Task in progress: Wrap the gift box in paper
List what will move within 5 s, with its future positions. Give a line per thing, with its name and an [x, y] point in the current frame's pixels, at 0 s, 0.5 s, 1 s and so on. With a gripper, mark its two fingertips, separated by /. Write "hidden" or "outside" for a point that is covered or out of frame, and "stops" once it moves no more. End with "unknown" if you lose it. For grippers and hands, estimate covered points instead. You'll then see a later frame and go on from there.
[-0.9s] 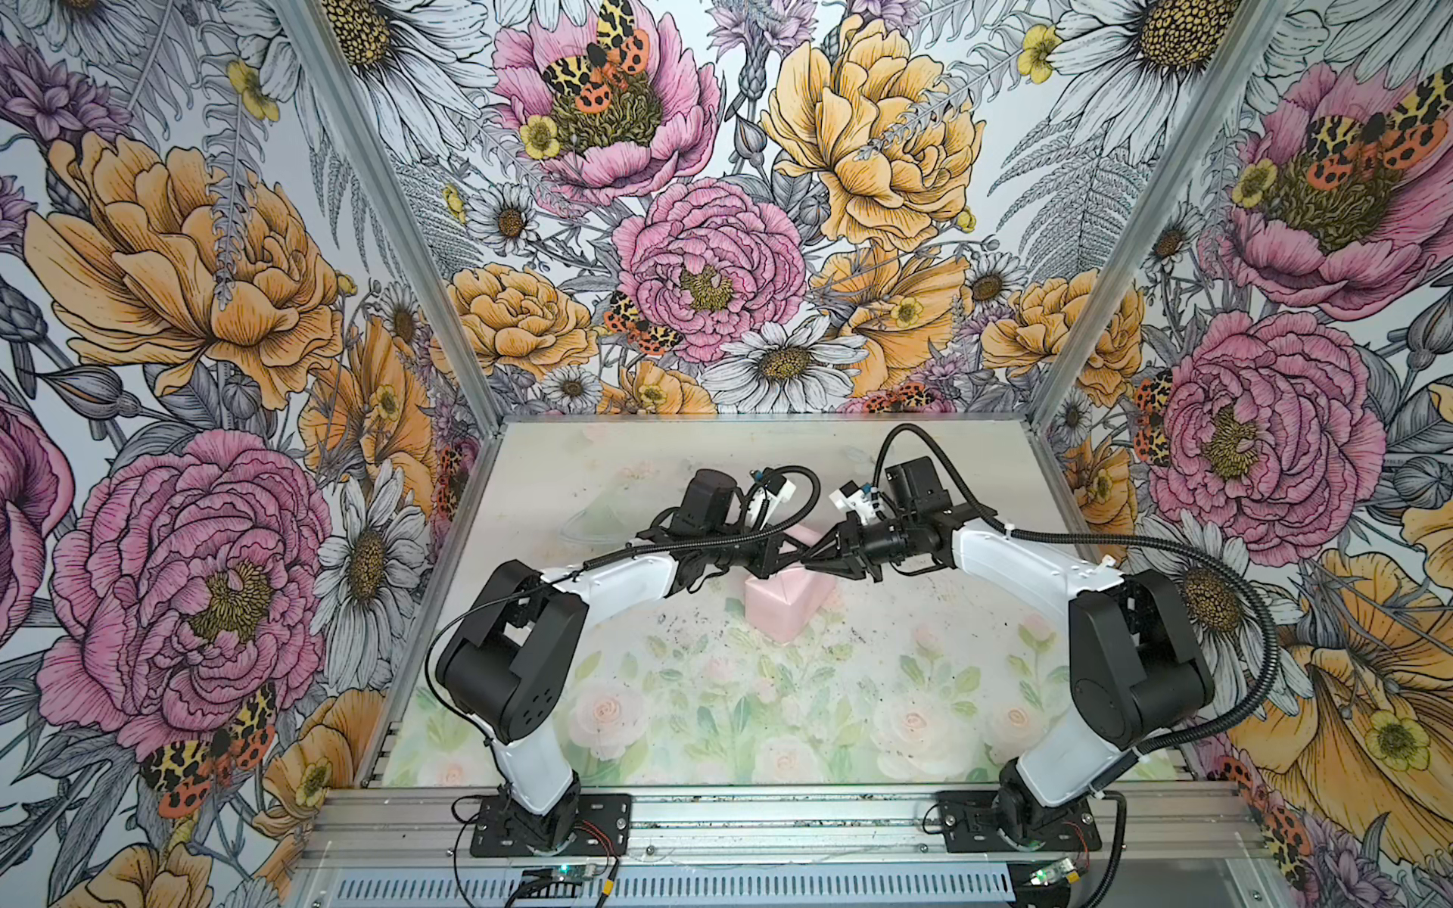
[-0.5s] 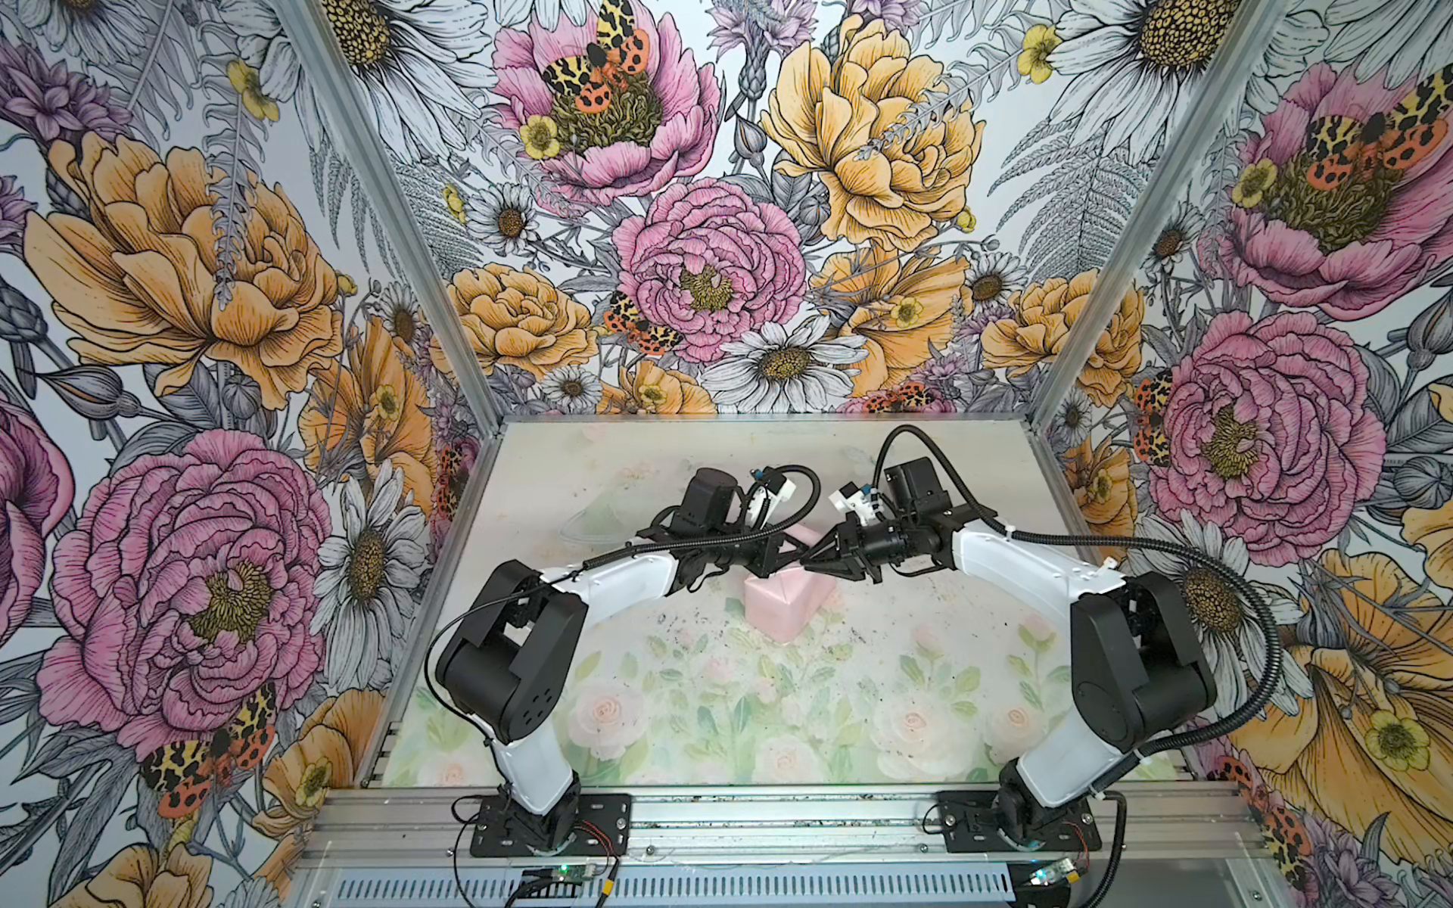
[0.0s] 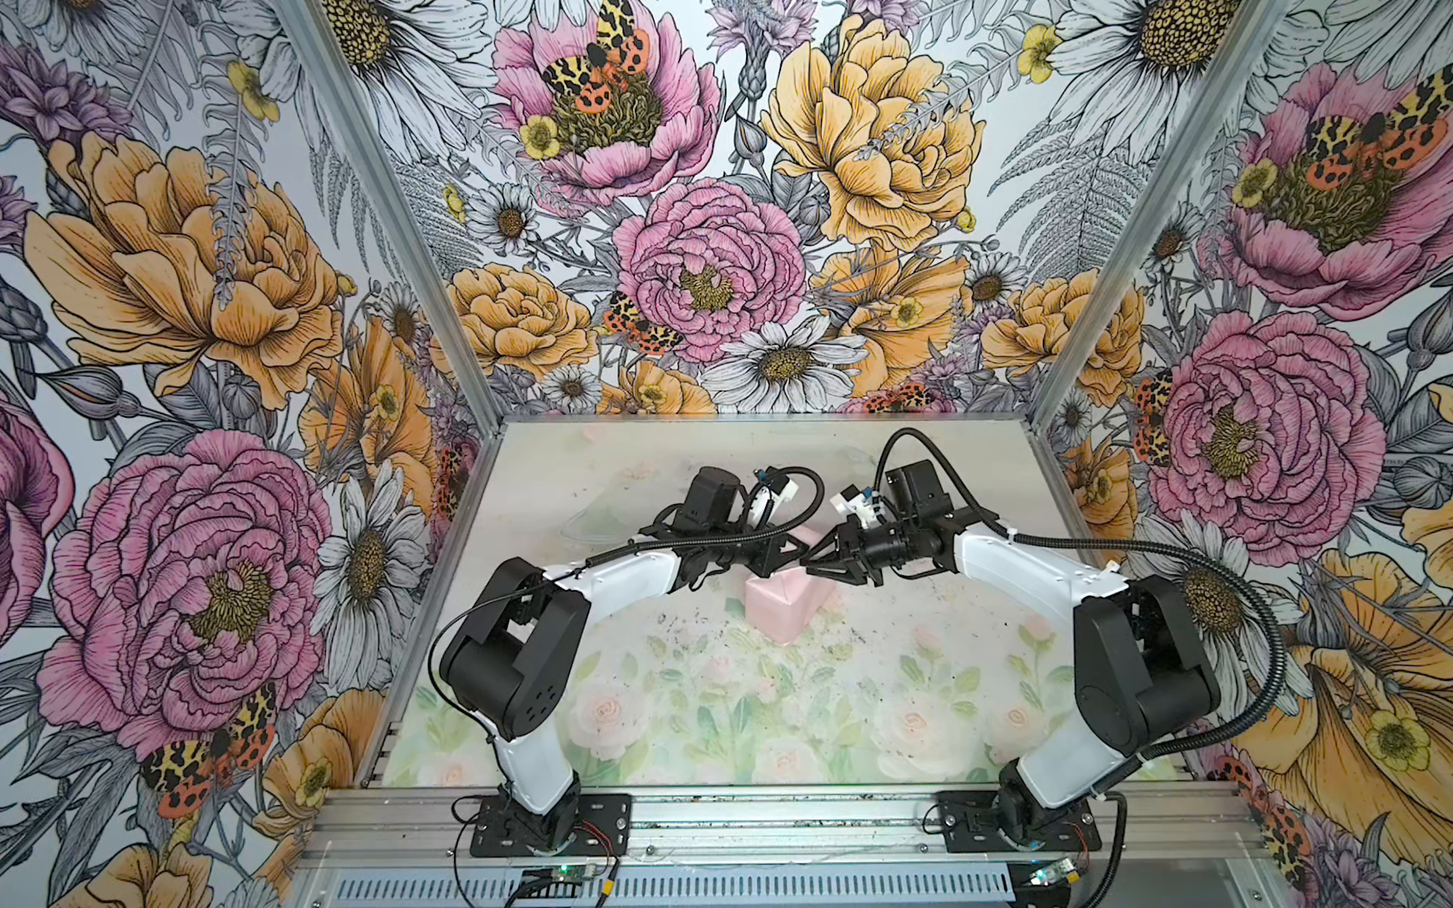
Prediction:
robot's right gripper: [801, 562]/[808, 570] [802, 560]/[811, 571] [807, 560]/[818, 573] [814, 564]/[827, 577] [810, 560]/[828, 573] [815, 564]/[823, 571] [814, 566]/[830, 576] [807, 561]/[823, 571] [813, 568]/[820, 573] [806, 571]/[816, 577] [831, 563]/[847, 570]

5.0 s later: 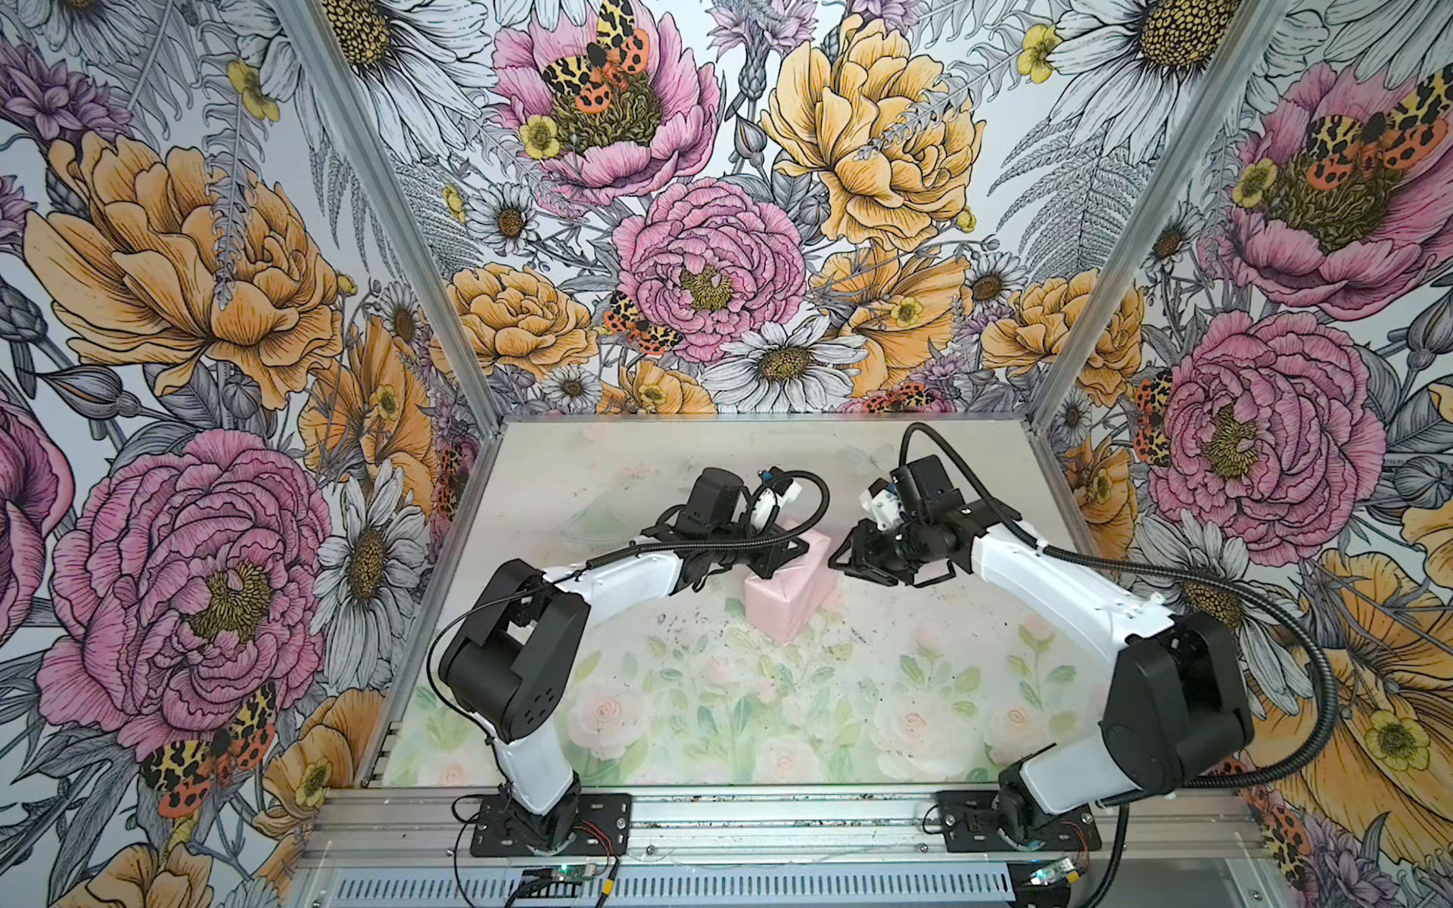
pink wrapped gift box: [788, 586] [788, 586] [788, 586] [786, 584] [751, 562] [726, 556] [743, 561] [790, 577] stops
robot's left gripper: [805, 549]/[805, 549] [798, 535]/[803, 538] [790, 526]/[793, 528] [786, 553]/[788, 553] [686, 519]/[708, 518] [651, 505]/[688, 496] [714, 548]/[748, 537] [711, 529]/[759, 524] [536, 557]/[598, 543] [543, 531]/[599, 523] [545, 532]/[600, 525]
robot's right gripper: [831, 563]/[847, 570] [854, 564]/[872, 572] [865, 577]/[884, 585] [865, 578]/[883, 587] [864, 577]/[884, 585] [864, 568]/[884, 577] [866, 572]/[887, 582] [897, 551]/[919, 561] [954, 555]/[1016, 568] [959, 539]/[1019, 548] [946, 531]/[1002, 536]

